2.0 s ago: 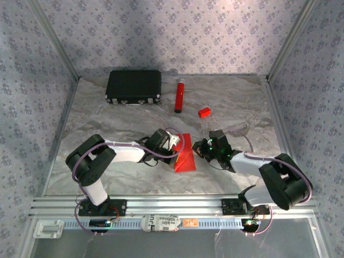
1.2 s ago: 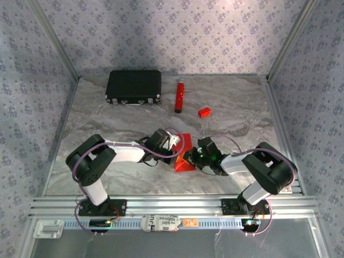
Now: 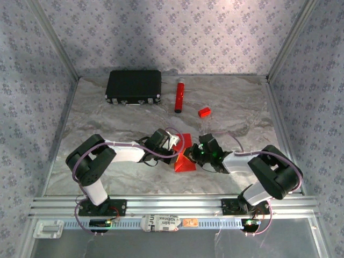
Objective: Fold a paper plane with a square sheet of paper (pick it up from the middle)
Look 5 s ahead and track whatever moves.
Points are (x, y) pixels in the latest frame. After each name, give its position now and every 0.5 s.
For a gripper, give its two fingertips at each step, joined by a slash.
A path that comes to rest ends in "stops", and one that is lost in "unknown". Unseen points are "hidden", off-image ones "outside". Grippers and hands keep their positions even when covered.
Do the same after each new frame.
robot's left gripper: (177, 158)/(177, 158) (177, 158)/(177, 158) (175, 153)/(178, 153) (185, 164)/(185, 164) (184, 168)/(185, 168) (181, 171)/(182, 171) (180, 170)/(181, 170) (181, 167)/(182, 167) (178, 167)/(179, 167) stops

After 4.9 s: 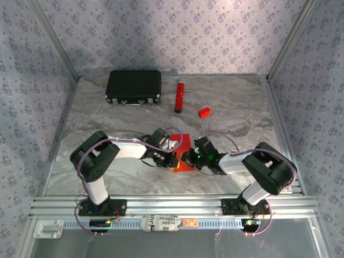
robot's left gripper: (178, 167)/(178, 167) (178, 167)/(178, 167) (178, 167)/(178, 167) (176, 169)/(176, 169) (175, 166)/(175, 166) (183, 162)/(183, 162) (181, 165)/(182, 165) (175, 170)/(176, 170) (174, 168)/(175, 168) (177, 171)/(178, 171) (174, 174)/(175, 174)
robot's right gripper: (181, 159)/(181, 159) (192, 150)/(192, 150) (186, 153)/(186, 153) stops

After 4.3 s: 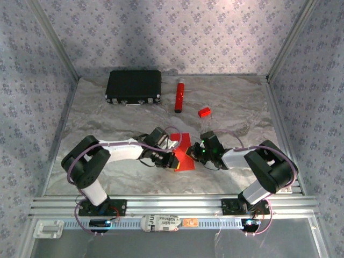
robot's left gripper: (177, 168)/(179, 168) (176, 173)/(177, 173) (177, 168)/(178, 168) (177, 170)/(177, 170) (179, 152)/(180, 152) (177, 156)/(178, 156) stops
robot's right gripper: (187, 153)/(187, 153) (187, 153)/(187, 153) (187, 153)/(187, 153) (187, 153)/(187, 153) (191, 147)/(192, 148) (192, 159)/(195, 160) (190, 160)/(196, 164) (189, 163)/(195, 166) (185, 159)/(191, 162) (187, 153)/(192, 156) (188, 149)/(191, 151)

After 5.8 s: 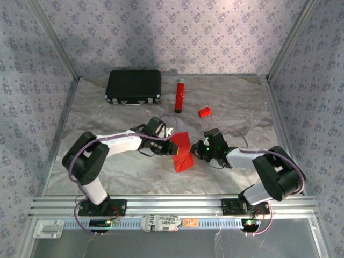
red folded paper: (182, 152) (190, 148) (200, 144) (205, 140) (191, 146) (185, 149) stops
robot's left gripper: (173, 153)/(177, 153) (164, 144)/(170, 144) (152, 140)/(162, 139) (142, 140)/(157, 139) (121, 138)/(138, 134) (120, 144)/(138, 140) (139, 144)/(151, 142) (139, 147)/(153, 145) (157, 151)/(166, 148) (168, 152)/(175, 149) (172, 152)/(177, 149)
robot's right gripper: (190, 150)/(190, 151) (194, 146)/(194, 146) (204, 143)/(204, 143) (210, 138)/(210, 138) (189, 143)/(190, 143) (174, 150)/(179, 148) (189, 151)/(193, 152) (189, 151)/(192, 152) (190, 151)/(191, 152) stops

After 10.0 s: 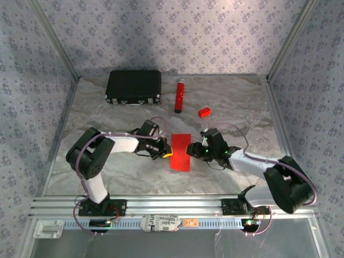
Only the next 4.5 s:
red folded paper: (181, 152) (179, 150) (178, 149) (178, 149) (178, 149) (178, 149) (177, 151) (175, 153) (174, 155) (174, 156)
robot's left gripper: (172, 154)/(172, 154) (170, 151)/(170, 151) (171, 151)/(171, 151) (170, 151)/(170, 151) (170, 151)/(170, 151) (162, 151)/(169, 145) (158, 149)/(165, 144) (165, 139)/(169, 137) (173, 144)/(175, 143) (172, 148)/(175, 147)
robot's right gripper: (187, 151)/(193, 153) (170, 165)/(178, 158) (165, 167)/(172, 158) (169, 165)/(172, 161) (171, 163)/(171, 163) (172, 164)/(172, 163) (171, 163)/(171, 163) stops

